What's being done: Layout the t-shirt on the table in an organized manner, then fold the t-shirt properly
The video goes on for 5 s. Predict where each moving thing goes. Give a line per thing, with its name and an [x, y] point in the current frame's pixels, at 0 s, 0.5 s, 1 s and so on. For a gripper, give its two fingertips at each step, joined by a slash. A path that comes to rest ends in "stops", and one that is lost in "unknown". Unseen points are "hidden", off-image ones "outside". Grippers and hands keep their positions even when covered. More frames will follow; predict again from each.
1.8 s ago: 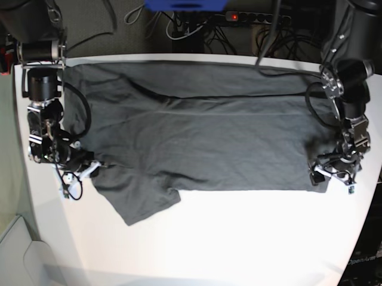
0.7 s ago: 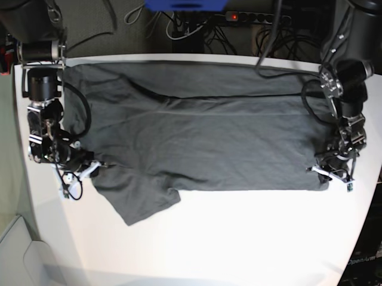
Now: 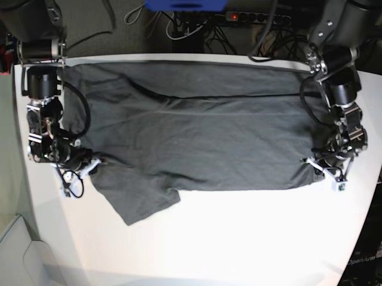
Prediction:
dark grey t-shirt: [190, 132] [189, 129] [191, 119] [193, 108] [193, 101] [192, 97] [192, 95] [191, 92] stops
robot's left gripper: [318, 170]/[317, 170] [317, 163]/[316, 163] [327, 158]/[326, 158] [332, 144]/[331, 144] [344, 133]/[343, 132] [342, 116]/[341, 116] [343, 111]/[342, 110] [341, 104]/[339, 104] [348, 102]/[331, 96] [352, 103]/[329, 95] [353, 104]/[328, 95]
robot's right gripper: [98, 167]/[96, 167] [91, 164]/[90, 164] [87, 158]/[85, 159] [82, 139]/[80, 139] [80, 124]/[78, 125] [80, 104]/[78, 105] [82, 96]/[80, 96] [83, 86]/[81, 87] [97, 75]/[79, 85] [66, 98]/[45, 104] [89, 136]/[68, 146]

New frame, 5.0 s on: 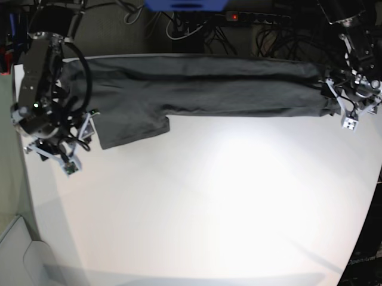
robot's left gripper: [353, 104]/[328, 95] [353, 104]/[328, 94] [353, 104]/[328, 94] [353, 104]/[328, 94] [353, 104]/[328, 95] [352, 105]/[327, 96] [351, 105]/[327, 95] [351, 105]/[327, 95] [348, 100]/[323, 93] [329, 100]/[313, 97] [319, 102]/[316, 102]
robot's right gripper: [89, 136]/[68, 146] [114, 143]/[95, 152] [120, 140]/[102, 148] [123, 141]/[108, 147] [114, 128]/[113, 129] [74, 128]/[72, 129] [75, 91]/[74, 92] [82, 84]/[71, 89] [82, 84]/[71, 89] [84, 84]/[72, 89] [88, 88]/[76, 94]

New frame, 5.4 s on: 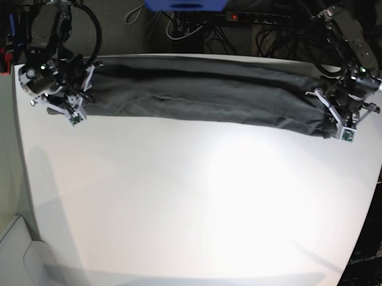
dark grey t-shirt: [188, 92] [176, 91] [165, 91] [158, 91] [155, 91] [153, 91] [153, 91] [153, 91] [150, 92] [151, 93] [155, 93]
robot's left gripper: [332, 117]/[329, 116] [274, 113]/[271, 112] [213, 116]/[210, 115] [176, 111]/[172, 111] [168, 112]/[164, 111] [175, 119]/[152, 111] [257, 124]/[228, 121] [266, 120]/[236, 118] [267, 125]/[237, 123] [265, 115]/[238, 114] [253, 106]/[252, 106]
robot's right gripper: [88, 88]/[77, 94] [91, 88]/[79, 94] [92, 88]/[80, 94] [92, 88]/[80, 94] [92, 89]/[81, 95] [95, 91]/[83, 98] [76, 98]/[55, 108] [80, 91]/[60, 98] [78, 88]/[58, 93] [84, 91]/[64, 95] [81, 95]/[77, 96]

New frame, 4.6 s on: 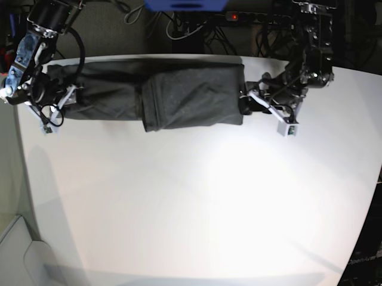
dark grey t-shirt: [151, 94] [157, 93] [162, 93] [168, 93] [176, 94] [187, 94] [198, 93] [205, 89] [207, 84] stops
robot's left gripper: [261, 112]/[242, 112] [253, 106]/[252, 106] [250, 110]/[249, 110] [250, 109]/[249, 109] [252, 106]/[252, 106] [255, 106]/[254, 106] [254, 106]/[253, 106] [257, 104]/[256, 104] [306, 99]/[305, 99] [320, 99]/[320, 100] [325, 93]/[325, 93]
robot's right gripper: [84, 91]/[65, 95] [81, 95]/[77, 96] [77, 89]/[73, 90] [98, 101]/[95, 103] [123, 108]/[119, 110] [146, 114]/[143, 116] [206, 99]/[204, 103] [225, 91]/[221, 100] [224, 99]/[218, 112] [211, 108]/[203, 124] [223, 103]/[215, 119]

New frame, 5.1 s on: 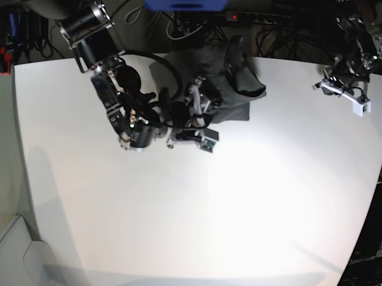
dark grey t-shirt: [207, 82] [207, 81] [205, 86] [204, 92] [202, 97] [202, 98] [202, 98] [202, 98] [202, 98] [202, 99] [203, 102]
robot's left gripper: [327, 91]/[326, 92] [326, 94]/[325, 94] [327, 100]/[326, 100] [325, 99]/[324, 99] [324, 98]/[324, 99] [322, 112]/[322, 112] [282, 120]/[269, 122] [228, 125]/[223, 125] [237, 115]/[237, 115] [238, 122]/[238, 122] [246, 124]/[246, 124]
robot's right gripper: [219, 99]/[210, 115] [226, 86]/[219, 103] [211, 106]/[210, 109] [209, 117]/[209, 119] [218, 119]/[212, 135] [200, 135]/[193, 150] [169, 134]/[166, 139] [166, 132]/[163, 137] [164, 131]/[161, 136] [166, 119]/[163, 124] [173, 119]/[170, 124]

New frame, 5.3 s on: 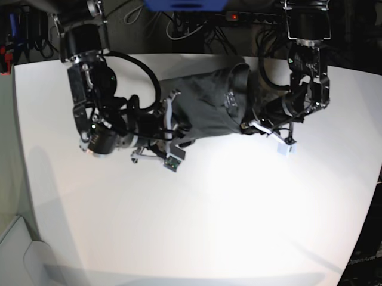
dark grey t-shirt: [205, 103] [207, 103] [211, 104] [215, 104] [216, 105] [216, 105] [218, 108] [218, 108] [219, 108] [213, 109] [198, 114]
robot's left gripper: [247, 128]/[247, 128] [249, 128]/[249, 128] [251, 131]/[251, 131] [253, 133]/[253, 133] [253, 133]/[253, 133] [255, 133]/[255, 133] [262, 144]/[261, 144] [273, 142]/[249, 147] [283, 114]/[262, 127] [263, 108]/[235, 116] [235, 119]/[226, 121]
robot's right gripper: [188, 124]/[185, 129] [189, 126]/[186, 130] [191, 112]/[188, 117] [195, 118]/[192, 123] [193, 92]/[191, 97] [189, 91]/[186, 96] [187, 104]/[184, 110] [184, 102]/[181, 108] [184, 102]/[181, 108] [184, 102]/[181, 108] [170, 113]/[167, 118]

